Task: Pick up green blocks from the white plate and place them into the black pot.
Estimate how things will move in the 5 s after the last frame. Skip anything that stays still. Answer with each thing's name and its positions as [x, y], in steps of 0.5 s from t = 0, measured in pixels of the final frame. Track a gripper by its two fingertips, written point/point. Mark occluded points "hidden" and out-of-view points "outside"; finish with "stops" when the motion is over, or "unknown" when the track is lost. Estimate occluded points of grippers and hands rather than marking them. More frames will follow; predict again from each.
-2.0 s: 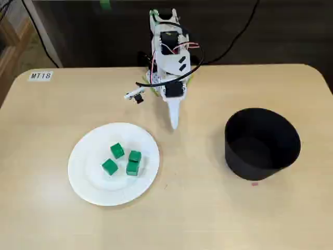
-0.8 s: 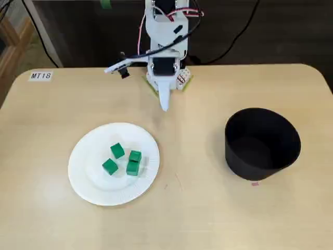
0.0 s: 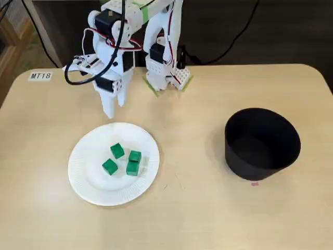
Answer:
green block: [117, 151] [117, 151] [117, 151] [117, 151] [117, 151] [116, 152] [136, 133] [184, 142] [231, 152] [239, 145] [239, 145]
gripper: [119, 106]/[110, 116] [127, 116]/[116, 127] [125, 127]/[112, 138] [122, 136]/[108, 147] [121, 145]/[109, 155] [117, 151]/[111, 155] [146, 135]/[143, 138] [260, 124]/[265, 124] [254, 131]/[268, 131] [219, 132]/[219, 132] [120, 142]/[118, 145]

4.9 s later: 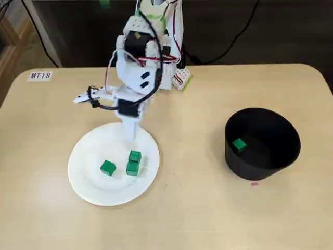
green block: [108, 168] [108, 168] [108, 168] [108, 169] [118, 169] [189, 146] [261, 122] [263, 124] [255, 155] [252, 168] [252, 168]
gripper: [130, 141]/[130, 141] [108, 145]/[97, 159] [111, 153]/[100, 171] [110, 166]/[100, 179] [98, 173]/[92, 179] [141, 159]/[137, 161] [266, 127]/[271, 124] [265, 129]/[273, 127] [253, 132]/[263, 131] [184, 141]/[184, 141] [149, 134]/[149, 134]

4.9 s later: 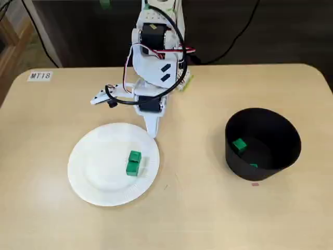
green block: [133, 168] [133, 168] [133, 168] [133, 168] [133, 168] [133, 168] [133, 168] [132, 169] [130, 174] stops
gripper: [152, 137]/[152, 137] [146, 128]/[146, 128] [142, 138]/[142, 138] [148, 136]/[148, 136] [146, 138]/[139, 138] [141, 143]/[125, 143] [143, 147]/[126, 146] [146, 156]/[131, 156] [138, 161]/[130, 161] [124, 157]/[116, 158] [179, 151]/[171, 155]

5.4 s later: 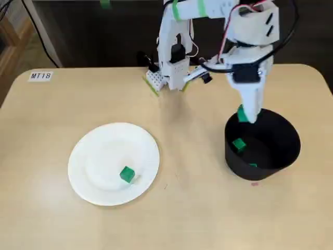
green block: [239, 145] [239, 148] [239, 151] stops
green block: [252, 168] [255, 167] [258, 167] stops
green block: [246, 114] [243, 125] [241, 136] [240, 141] stops
green block: [127, 174] [127, 174] [127, 174] [127, 174] [127, 174] [127, 174] [127, 174] [127, 174] [127, 173] [186, 159] [236, 142]
gripper: [258, 113]/[256, 118] [279, 118]/[280, 124] [258, 137]/[259, 147] [201, 133]/[201, 133] [127, 154]/[127, 154] [127, 161]/[120, 175] [135, 160]/[123, 178] [131, 166]/[120, 180] [127, 169]/[122, 175] [142, 171]/[137, 177] [272, 113]/[277, 114]

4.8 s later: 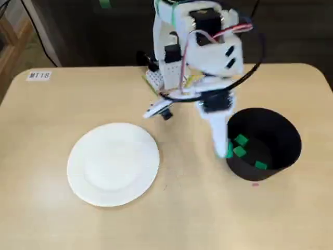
green block: [225, 149] [248, 133] [254, 132] [264, 129] [270, 132] [256, 154] [250, 161] [247, 165] stops
gripper: [229, 144]/[231, 149] [263, 121]/[268, 122] [250, 134]/[257, 137] [262, 131]/[270, 134] [265, 132]/[274, 135] [268, 129]/[302, 141] [226, 115]/[226, 115] [185, 111]/[185, 111] [180, 123]/[180, 123] [177, 127]/[177, 127] [177, 127]/[177, 127]

